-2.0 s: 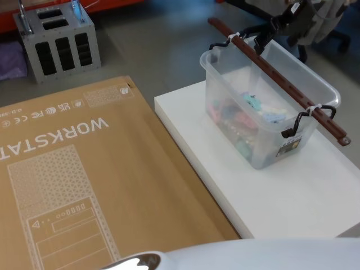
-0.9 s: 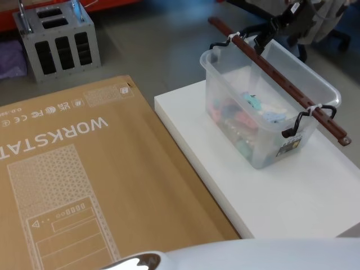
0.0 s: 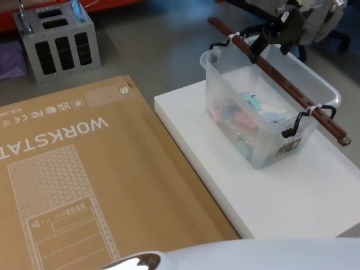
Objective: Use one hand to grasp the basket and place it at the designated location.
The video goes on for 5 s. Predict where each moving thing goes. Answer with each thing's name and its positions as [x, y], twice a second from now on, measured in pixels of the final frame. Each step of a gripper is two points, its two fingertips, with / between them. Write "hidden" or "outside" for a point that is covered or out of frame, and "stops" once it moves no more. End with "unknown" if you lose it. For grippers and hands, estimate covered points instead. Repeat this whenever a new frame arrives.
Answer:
clear plastic basket with brown handle: [268, 100] [268, 100] [268, 100] [268, 100] [269, 101] [270, 102] [269, 102] [268, 100] [268, 99] [267, 99] [267, 93]
black two-finger gripper: [254, 61]/[283, 52] [249, 78]/[277, 69] [250, 86]/[278, 76] [250, 93]/[278, 84] [253, 96]/[281, 86] [254, 97]/[282, 88] [256, 95]/[279, 87] [258, 91]/[273, 86] [261, 88]/[271, 85] [264, 86]/[269, 83] [263, 79]/[267, 78]

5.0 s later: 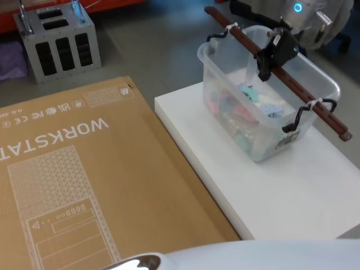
clear plastic basket with brown handle: [267, 93] [263, 82] [255, 73] [242, 74] [222, 77] [196, 82] [177, 90] [164, 100] [146, 123] [140, 136] [132, 150]
black two-finger gripper: [263, 79]/[267, 78] [260, 69]/[263, 67] [253, 61]/[256, 60] [241, 62]/[244, 60] [223, 65]/[226, 62] [201, 69]/[203, 66] [184, 76]/[185, 72] [170, 85]/[172, 81] [159, 107]/[157, 104] [151, 122]/[148, 118] [144, 136]/[141, 133]

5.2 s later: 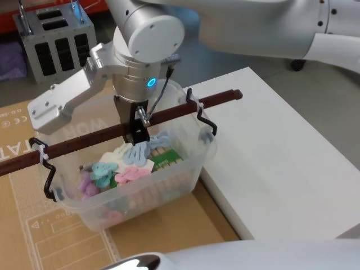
clear plastic basket with brown handle: [129, 157] [115, 178] [111, 183] [112, 188] stops
black two-finger gripper: [141, 142]/[138, 138] [129, 161]/[125, 157] [124, 172]/[120, 167] [121, 177]/[117, 172] [120, 178]/[115, 170] [119, 184]/[113, 168] [123, 183]/[115, 164] [126, 182]/[118, 159] [128, 176]/[119, 152] [128, 161]/[119, 137] [131, 151]/[123, 127]

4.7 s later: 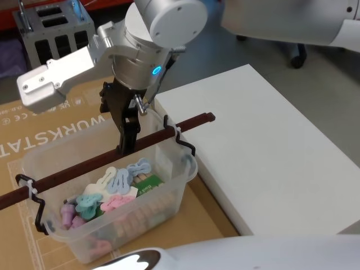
black two-finger gripper: [128, 153]/[119, 129] [133, 150]/[125, 125] [134, 154]/[126, 129] [130, 164]/[122, 140] [126, 171]/[118, 147] [124, 173]/[116, 149] [123, 175]/[115, 152] [126, 182]/[119, 159] [127, 186]/[119, 163] [126, 182]/[119, 166] [124, 176]/[120, 170]

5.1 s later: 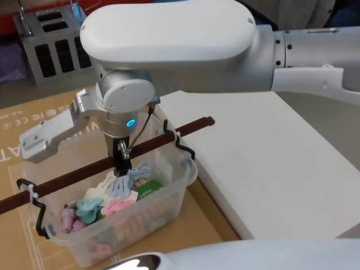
clear plastic basket with brown handle: [112, 188] [112, 188] [112, 187] [111, 165] [111, 154] [120, 136] [136, 109] [152, 97] [172, 84] [195, 73] [229, 66]
black two-finger gripper: [123, 175]/[120, 170] [124, 173]/[120, 169] [125, 170]/[122, 167] [126, 154]/[123, 151] [127, 141]/[125, 137] [136, 124]/[135, 120] [149, 103]/[150, 99] [161, 88]/[163, 85] [179, 75]/[182, 72] [202, 64]/[205, 61] [233, 58]/[237, 56]

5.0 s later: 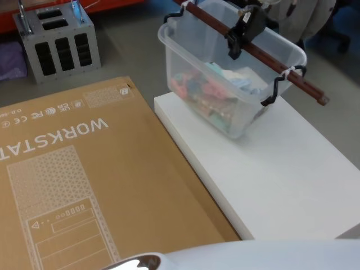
clear plastic basket with brown handle: [229, 66] [235, 69] [247, 79] [259, 90] [266, 99] [267, 102] [267, 102] [267, 102] [267, 102] [268, 101] [269, 99]
black two-finger gripper: [233, 58]/[237, 56] [238, 59]/[242, 57] [249, 69]/[253, 67] [259, 79]/[263, 77] [266, 89]/[270, 87] [267, 94]/[271, 92] [267, 96]/[271, 94] [265, 99]/[273, 96] [259, 101]/[279, 94] [256, 98]/[283, 90] [255, 94]/[284, 85]

